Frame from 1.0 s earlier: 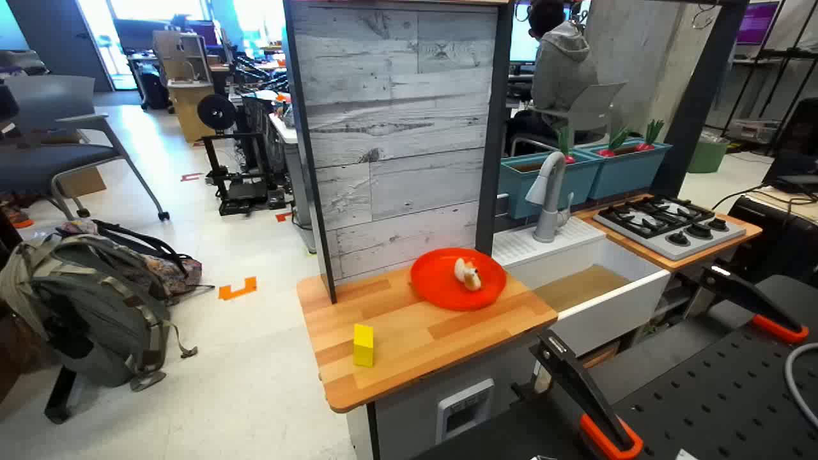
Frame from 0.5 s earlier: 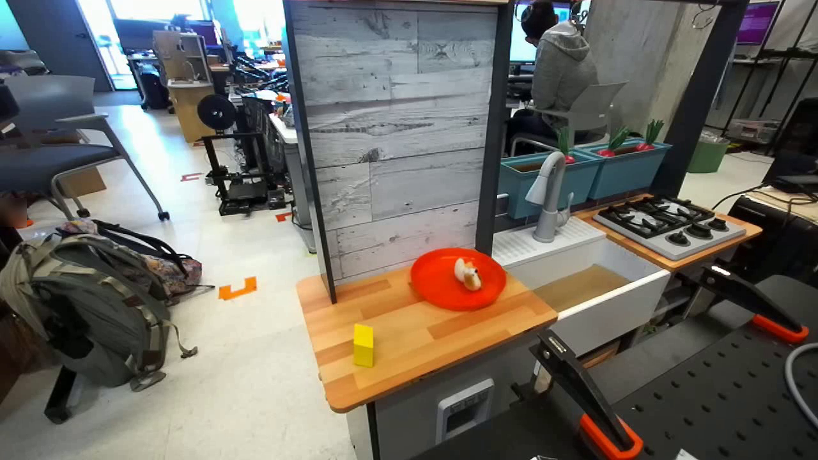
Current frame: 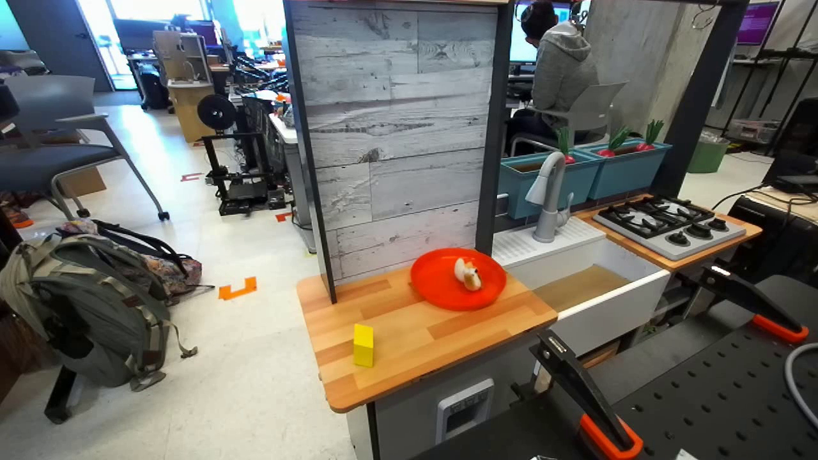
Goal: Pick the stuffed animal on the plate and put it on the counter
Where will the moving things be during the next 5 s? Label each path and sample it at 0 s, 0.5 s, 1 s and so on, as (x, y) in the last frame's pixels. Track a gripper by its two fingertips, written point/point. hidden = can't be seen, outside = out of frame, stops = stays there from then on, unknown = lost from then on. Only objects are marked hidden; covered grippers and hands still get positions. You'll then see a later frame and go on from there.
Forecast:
small white and brown stuffed animal: (468, 273) (468, 273) (468, 273) (468, 273) (468, 273) (468, 273) (468, 273) (462, 277) (432, 262) (409, 269) (407, 292)
black two-finger gripper: outside outside (473, 116)/(551, 125) (474, 203)/(536, 209) (464, 240)/(519, 245) (451, 264)/(501, 269) (452, 279)/(482, 281) (456, 273)/(467, 275) (428, 255)/(439, 257) (405, 261)/(416, 263) (402, 287)/(415, 287)

